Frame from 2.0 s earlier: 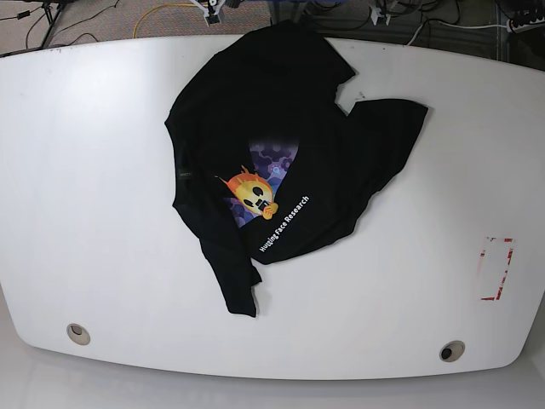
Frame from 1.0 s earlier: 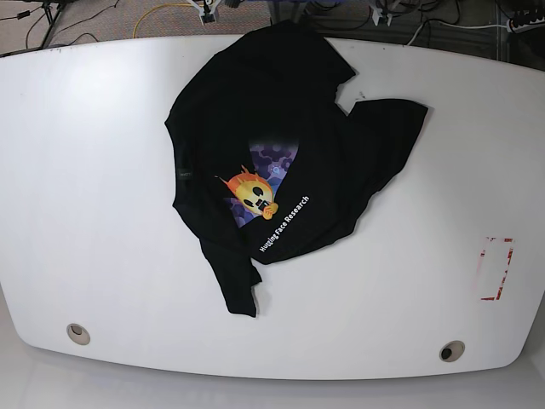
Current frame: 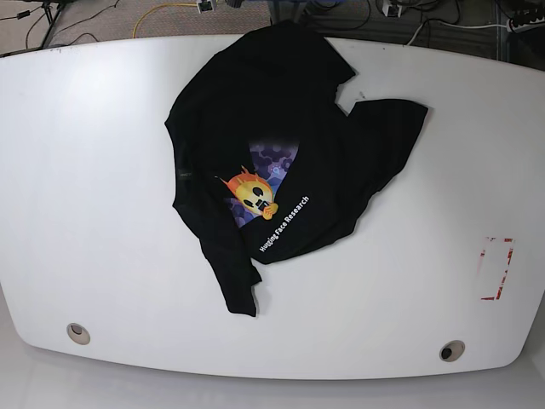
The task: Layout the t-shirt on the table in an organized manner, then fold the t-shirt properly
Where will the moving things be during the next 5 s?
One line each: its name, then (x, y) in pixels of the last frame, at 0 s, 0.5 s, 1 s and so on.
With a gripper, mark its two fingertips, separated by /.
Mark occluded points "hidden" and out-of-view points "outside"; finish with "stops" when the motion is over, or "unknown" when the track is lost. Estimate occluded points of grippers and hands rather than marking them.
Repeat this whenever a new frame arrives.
robot's left gripper: outside outside outside outside (465, 27)/(436, 22) (490, 54)/(446, 52) (490, 76)/(444, 76) (479, 95)/(434, 92) (482, 110)/(436, 104) (495, 117)/(449, 113) (498, 129)/(453, 127)
robot's right gripper: outside outside outside outside (198, 15)/(187, 17) (199, 73)/(174, 78) (202, 126)/(177, 132) (189, 143)/(151, 146) (195, 127)/(160, 125) (195, 125)/(161, 122) (203, 117)/(183, 116)

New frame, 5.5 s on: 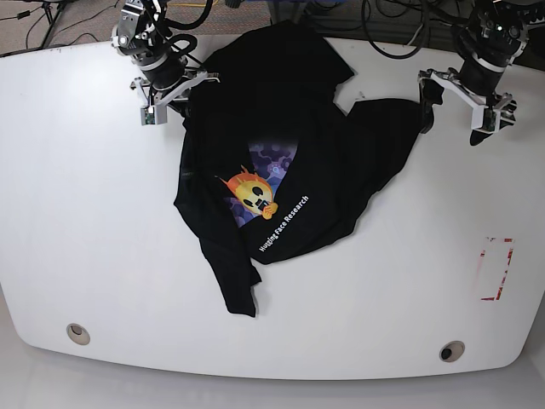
black printed t-shirt: (279, 153) (279, 153) (279, 153) (279, 153) (280, 153) (285, 153) (290, 160) (290, 200) (307, 254) (304, 318) (294, 317)
robot's left gripper: (468, 145)/(423, 134) (449, 149)/(406, 136) (438, 127)/(399, 113) (421, 134)/(388, 122) (406, 127)/(404, 127) (428, 149)/(426, 148) (478, 193)/(476, 192) (477, 256)/(475, 255) (504, 336)/(502, 336) outside (529, 407)/(526, 407)
robot's right gripper: (196, 114)/(193, 114) (196, 114)/(194, 114) (197, 114)/(194, 114) (196, 114)/(194, 114) (196, 113)/(193, 113) (183, 130)/(180, 130) (169, 159)/(166, 159) (153, 222)/(150, 222) (123, 293)/(120, 293) (96, 372)/(93, 372) (102, 365)/(98, 365)

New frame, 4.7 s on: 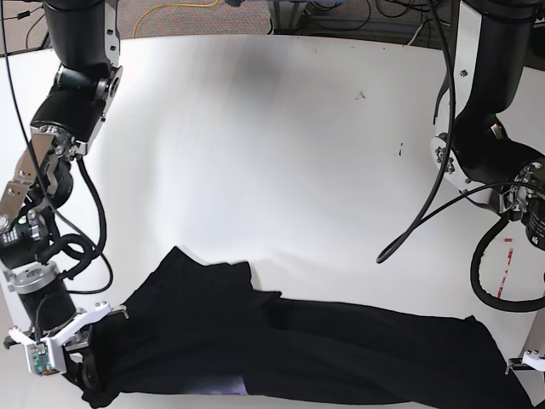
black printed t-shirt: (294, 344) (294, 299) (296, 234) (300, 193) (307, 167) (309, 153) stops
robot's left gripper: outside (506, 363)/(504, 363) (482, 247)/(480, 246) (487, 168)/(485, 168) (487, 130)/(485, 130) (488, 107)/(486, 106) (505, 107)/(470, 91) (528, 158)/(492, 146) (525, 218)/(489, 209) (523, 248)/(489, 245) (499, 261)/(464, 254)
robot's right gripper: (95, 392)/(91, 393) (122, 306)/(119, 307) (142, 199)/(139, 200) (161, 135)/(158, 136) (163, 111)/(160, 112) (166, 90)/(159, 92) (179, 86)/(147, 92) (153, 126)/(120, 129) (149, 186)/(120, 184) (135, 227)/(111, 219) (146, 223)/(122, 215)

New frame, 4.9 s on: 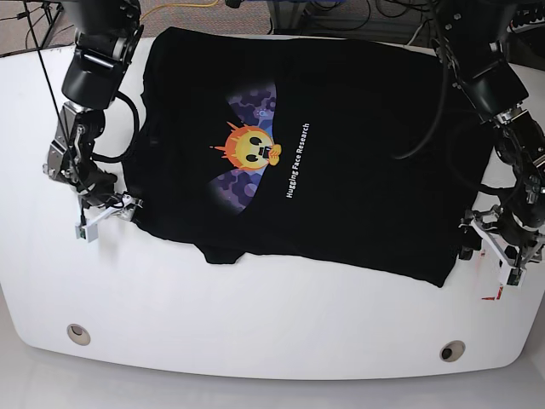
black printed t-shirt: (311, 151) (311, 151) (312, 151) (312, 151) (312, 151) (312, 151) (312, 151) (314, 152) (317, 154) (318, 193) (319, 292)
robot's left gripper: (500, 265)/(465, 259) (494, 257)/(460, 252) (487, 266)/(456, 266) (471, 255)/(442, 260) (477, 252)/(449, 258) (448, 261)/(421, 263) (442, 263)/(441, 263) (439, 266)/(438, 266) (461, 268)/(460, 268) (490, 310)/(489, 310) (543, 391)/(542, 391)
robot's right gripper: (143, 223)/(119, 215) (159, 227)/(136, 219) (169, 218)/(166, 217) (168, 217)/(166, 217) (168, 217)/(166, 216) (168, 217)/(166, 216) (168, 217)/(166, 216) (164, 218)/(162, 218) (159, 218)/(157, 218) (141, 268)/(139, 268) (108, 374)/(105, 375)

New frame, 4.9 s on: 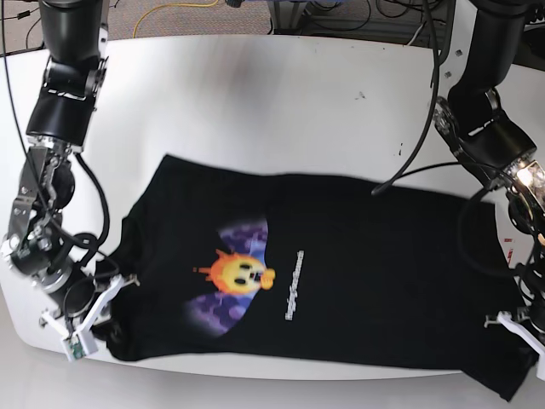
black printed t-shirt: (319, 271) (319, 376) (306, 319) (293, 262) (285, 212) (285, 198) (286, 186) (286, 179) (285, 171) (295, 170) (302, 170)
robot's left gripper: (528, 369)/(527, 369) outside (539, 401)/(538, 401) (496, 276)/(495, 276) (489, 202)/(488, 201) (483, 178)/(483, 178) (480, 145)/(479, 144) (472, 131)/(462, 126) (499, 136)/(465, 120) (541, 149)/(507, 135) (538, 158)/(503, 144)
robot's right gripper: (119, 344)/(117, 345) outside (74, 378)/(72, 379) (108, 237)/(106, 238) (127, 183)/(125, 184) (137, 150)/(134, 151) (148, 128)/(145, 129) (154, 101)/(142, 106) (170, 82)/(133, 97) (145, 87)/(108, 98) (172, 98)/(136, 110)

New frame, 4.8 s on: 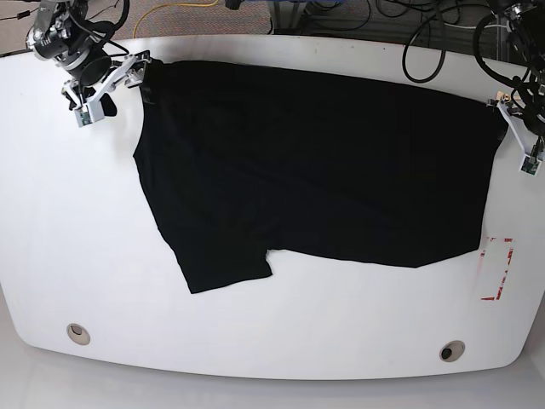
black printed t-shirt: (302, 170) (302, 170) (302, 170) (302, 170) (297, 168) (283, 162) (274, 157) stops
robot's left gripper: (535, 155)/(501, 141) outside/(533, 150) (526, 163)/(492, 154) (516, 159)/(489, 151) (515, 142)/(488, 134) (502, 126)/(475, 118) (503, 128)/(476, 120) (511, 196)/(474, 186) (509, 235)/(468, 229) (503, 250)/(464, 247) (501, 240)/(462, 236)
robot's right gripper: (157, 102)/(120, 113) (200, 91)/(167, 106) (200, 95)/(194, 98) (184, 89)/(178, 91) (172, 88)/(167, 91) (138, 90)/(133, 92) (140, 89)/(134, 92) (159, 106)/(124, 122) (141, 186)/(106, 197) (141, 231)/(110, 235) (156, 226)/(127, 228)

